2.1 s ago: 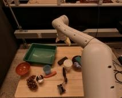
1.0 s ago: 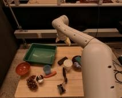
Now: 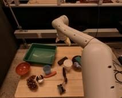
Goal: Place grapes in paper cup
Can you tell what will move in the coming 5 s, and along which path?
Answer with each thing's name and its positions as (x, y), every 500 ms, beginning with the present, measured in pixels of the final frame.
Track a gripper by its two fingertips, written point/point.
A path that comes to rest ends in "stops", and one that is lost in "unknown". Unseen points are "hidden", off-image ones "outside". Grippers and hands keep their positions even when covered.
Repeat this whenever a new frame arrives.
robot's right gripper: (68, 46)/(57, 43) (66, 46)/(54, 44) (57, 48)/(43, 52) (49, 53)/(36, 61) (49, 54)/(36, 62) (40, 62)/(28, 75) (28, 75)/(20, 93) (30, 78)/(24, 95) (30, 79)/(26, 96) (30, 79)/(26, 96) (28, 80)/(24, 96)

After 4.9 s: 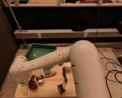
bunch of dark red grapes: (32, 83) (32, 83) (32, 83) (32, 83) (31, 85) (30, 86) (29, 83) (29, 73) (33, 61) (33, 61) (42, 56)
robot's right gripper: (29, 79)/(25, 96) (29, 81)/(24, 96) (31, 81)/(26, 96) (31, 82)/(27, 97) (30, 87)/(28, 94) (28, 90)/(27, 91) (26, 84)/(26, 85) (27, 68)/(27, 69) (31, 57)/(30, 58) (31, 57)/(31, 57) (43, 49)/(43, 50)

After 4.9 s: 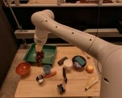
bunch of dark red grapes: (39, 58) (55, 51) (59, 46) (60, 43) (61, 49) (64, 52) (66, 55) (67, 56) (69, 57) (68, 55) (68, 54)
robot's right gripper: (40, 51)/(40, 52) (54, 44)/(53, 45) (59, 38)/(58, 38) (61, 38)/(61, 38) (63, 43)/(62, 43) (66, 47)/(66, 48) (68, 48)/(67, 49) (69, 50)/(68, 51) stops

